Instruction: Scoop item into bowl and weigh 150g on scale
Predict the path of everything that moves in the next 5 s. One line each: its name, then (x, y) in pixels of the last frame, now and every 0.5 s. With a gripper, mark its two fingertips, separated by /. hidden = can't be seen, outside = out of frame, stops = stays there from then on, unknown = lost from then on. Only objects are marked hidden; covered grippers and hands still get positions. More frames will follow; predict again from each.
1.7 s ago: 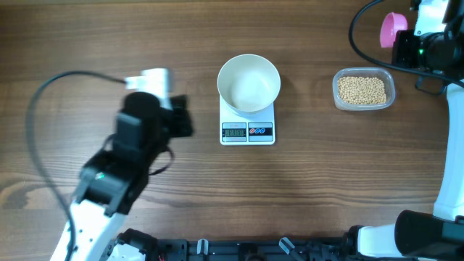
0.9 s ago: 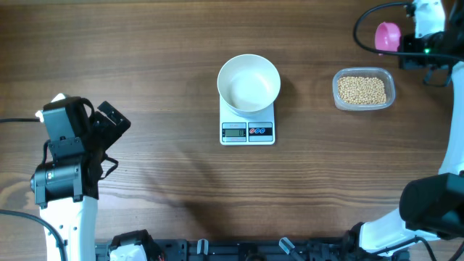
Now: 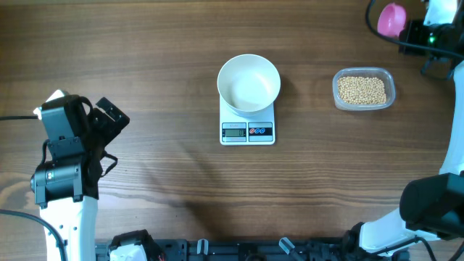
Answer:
pink scoop: (393, 21) (391, 8) (369, 20) (382, 46) (400, 73) (394, 67) (383, 75) (391, 68) hidden hidden hidden
robot's left gripper: (83, 135)/(113, 107) (87, 146)/(117, 118) (87, 147)/(117, 119) (82, 136)/(112, 107) (90, 128)/(119, 101) (115, 127)/(142, 103) stops
robot's right gripper: (403, 32)/(404, 32) (408, 13)/(408, 13) (381, 33)/(381, 33) (384, 64)/(384, 64) (407, 79)/(407, 79) (403, 74)/(403, 74) (391, 85)/(391, 85) (399, 75)/(400, 75) (396, 74)/(397, 74) (385, 86)/(385, 86) (379, 90)/(379, 90)

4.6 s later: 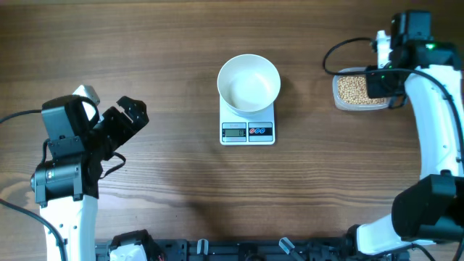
robot's right gripper: (381, 88)/(381, 88) (380, 89)/(380, 89) (377, 94)/(378, 94) (373, 94)/(373, 94) (366, 94)/(366, 94) (362, 94)/(363, 94) (361, 97)/(361, 97) (358, 99)/(358, 100) (362, 101)/(362, 101) (365, 104)/(365, 104) (371, 105)/(371, 105)

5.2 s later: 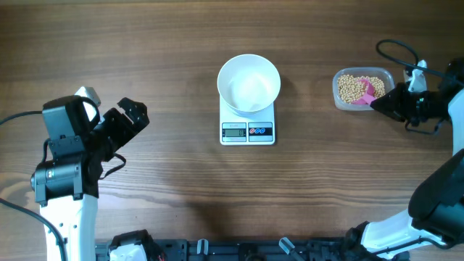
pink scoop: (364, 91) (368, 89) (370, 86) (376, 83) (370, 76) (364, 68) (331, 64) (291, 67) (265, 72) (257, 71) (253, 71)
robot's right gripper: (372, 105)/(372, 105) (382, 104)/(383, 104) (383, 102)/(383, 102) (392, 101)/(392, 101) (391, 97)/(391, 97) (390, 90)/(390, 90) (351, 83)/(351, 83) (310, 87)/(310, 87) (287, 82)/(287, 82) (277, 83)/(277, 84) (265, 87)/(266, 87)

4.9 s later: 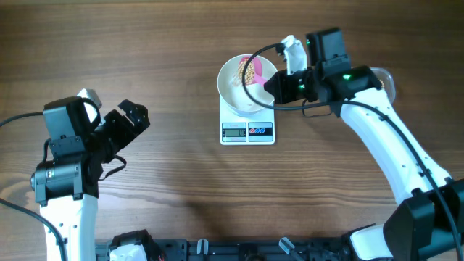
pink scoop: (252, 72) (257, 69) (258, 69) (254, 69) (271, 65) (320, 58) (368, 51) (378, 75) (378, 77) (377, 80) (368, 82)
robot's right gripper: (267, 86)/(267, 86) (270, 85)/(270, 85) (273, 86)/(273, 86) (270, 88)/(270, 88) (265, 90)/(265, 90) (269, 85)/(269, 85) (373, 74)/(373, 74) (378, 94)/(378, 94) (380, 93)/(380, 93) (377, 100)/(377, 100) (366, 100)/(367, 100)

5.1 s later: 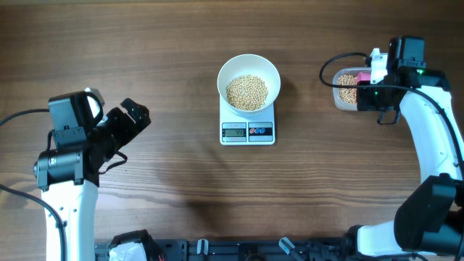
pink scoop: (366, 82) (361, 85) (358, 89) (357, 91) (358, 91) (360, 91) (367, 88) (372, 83) (373, 75) (356, 67) (321, 65)
robot's right gripper: (365, 99)/(366, 99) (357, 105)/(357, 105) (354, 107)/(354, 107) (360, 106)/(360, 106) (358, 110)/(358, 110) (363, 108)/(363, 108) (373, 105)/(373, 105) (384, 102)/(384, 103) (381, 96)/(381, 97) (381, 90)/(381, 90) (354, 85)/(354, 85)

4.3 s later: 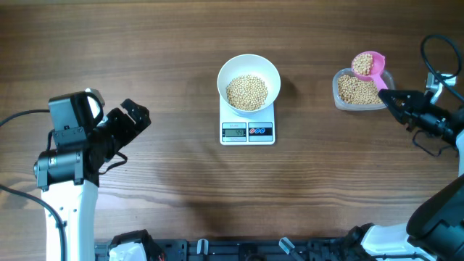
pink scoop: (370, 67) (335, 65) (300, 64) (265, 62) (256, 64) (248, 68) (250, 69) (252, 68) (260, 58) (309, 45) (365, 55)
robot's left gripper: (120, 135)/(147, 111) (120, 135)/(147, 111) (120, 135)/(147, 111) (120, 134)/(146, 109) (120, 134)/(146, 109) (118, 134)/(145, 109) (118, 134)/(144, 109) (118, 134)/(144, 109) (118, 134)/(144, 109) (118, 134)/(144, 109) (108, 136)/(136, 110)
robot's right gripper: (380, 93)/(380, 93) (373, 87)/(373, 87) (327, 83)/(327, 83) (281, 84)/(282, 84) (268, 86)/(269, 86) (258, 97)/(258, 97) (264, 94)/(264, 94) (266, 94)/(267, 94) (263, 93)/(263, 92) (330, 58)/(330, 57) (362, 88)/(362, 88)

